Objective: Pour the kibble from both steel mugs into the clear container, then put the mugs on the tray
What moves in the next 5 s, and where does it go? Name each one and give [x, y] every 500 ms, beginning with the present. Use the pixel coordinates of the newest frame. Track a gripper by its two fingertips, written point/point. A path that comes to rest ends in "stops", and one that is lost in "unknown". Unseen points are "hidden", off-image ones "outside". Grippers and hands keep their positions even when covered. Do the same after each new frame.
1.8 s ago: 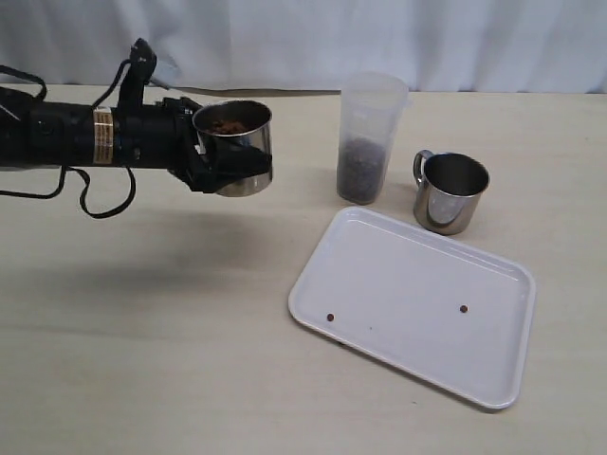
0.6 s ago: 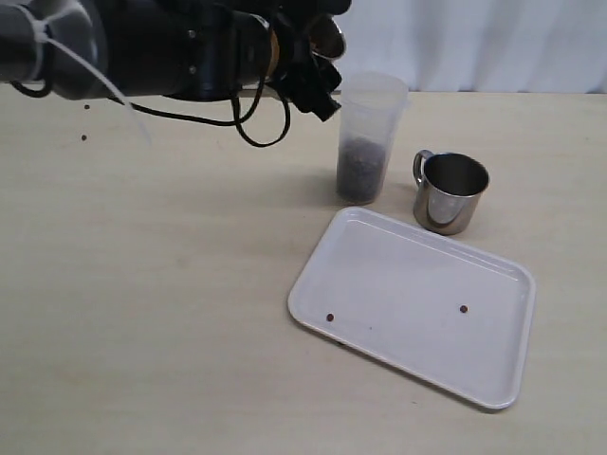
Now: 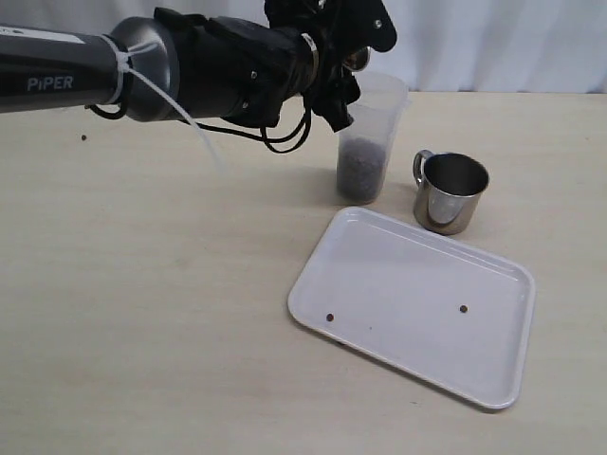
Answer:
steel mug: [332, 55] [333, 50] [339, 41] [336, 40] [334, 39] [335, 38] [337, 36] [339, 33] [338, 30] [337, 30] [340, 27]
robot's left gripper: [321, 23]/[345, 72] [327, 13]/[345, 66] outside/[352, 54] [341, 13]/[350, 67] [348, 12]/[347, 66] [356, 9]/[348, 63] [352, 2]/[344, 56] [359, 3]/[347, 57] outside/[344, 50] stops

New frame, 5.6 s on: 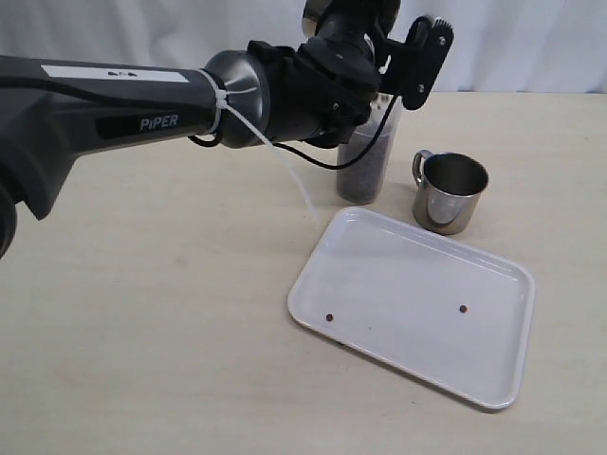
steel mug: [344, 23] [345, 18] [346, 12] [346, 18] [357, 21] [357, 19] [359, 17] [359, 23] [351, 31] [335, 25] [337, 71]
robot's left gripper: outside/[350, 43] outside/[342, 40] outside/[347, 40] outside/[343, 34] outside/[353, 36] outside/[347, 32] outside/[346, 29] [389, 11]/[344, 45] [376, 13]/[333, 49] outside/[338, 46] [355, 64]/[350, 116]

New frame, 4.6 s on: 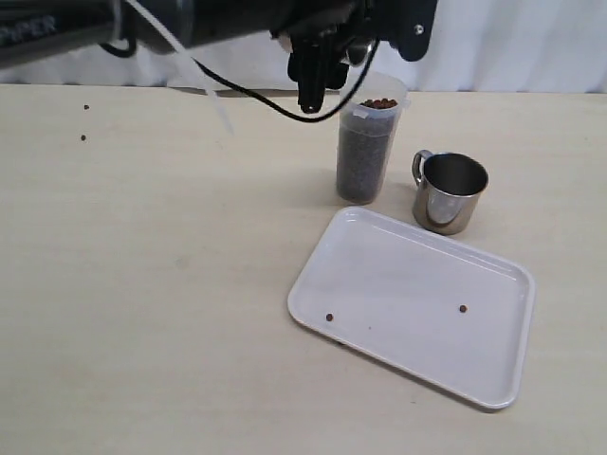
steel mug: [332, 24] [338, 83] [361, 223] [365, 241] [369, 257] [371, 262] [374, 266] stops
robot's left gripper: outside/[335, 53] [363, 69]/[354, 119] [380, 201]/[375, 248] [379, 233]/[392, 268] [383, 241]/[397, 281] [397, 163]/[414, 205] [319, 129]/[319, 129] [116, 150]/[116, 150] outside outside outside

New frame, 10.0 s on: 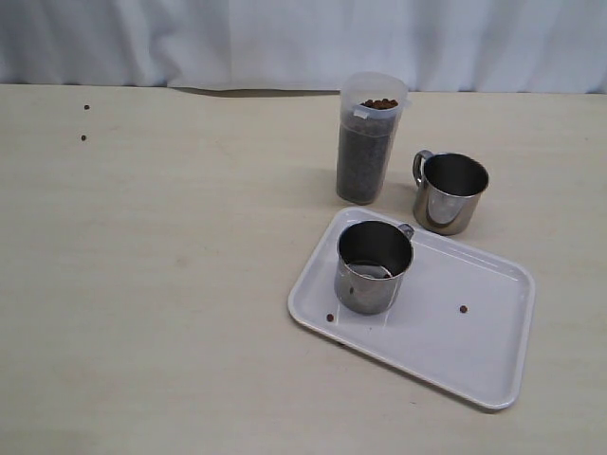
steel mug: [451, 192] [451, 192] [451, 192] [451, 192] [451, 192] [451, 192] [453, 191] [465, 182] [457, 250] [452, 259] [456, 262]
robot's right gripper: outside outside outside [563, 205]/[604, 197] [452, 194]/[509, 181] [428, 187]/[479, 174] [420, 184]/[468, 171] [437, 173]/[482, 163] [429, 242]/[473, 224] [424, 251]/[467, 234] [440, 242]/[495, 220]

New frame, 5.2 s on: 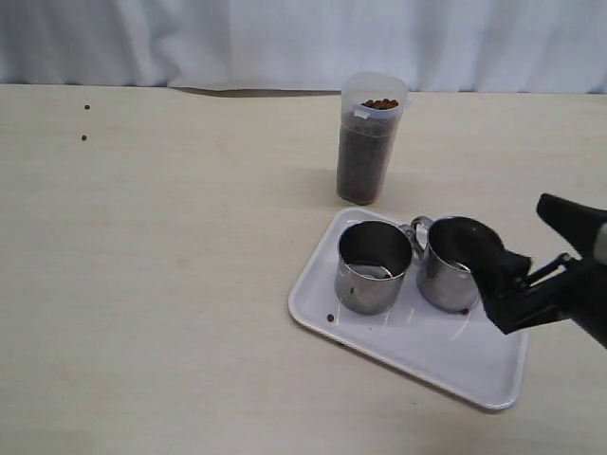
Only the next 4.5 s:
robot's right gripper: [467, 229]/[529, 205] outside outside outside outside outside outside outside outside outside

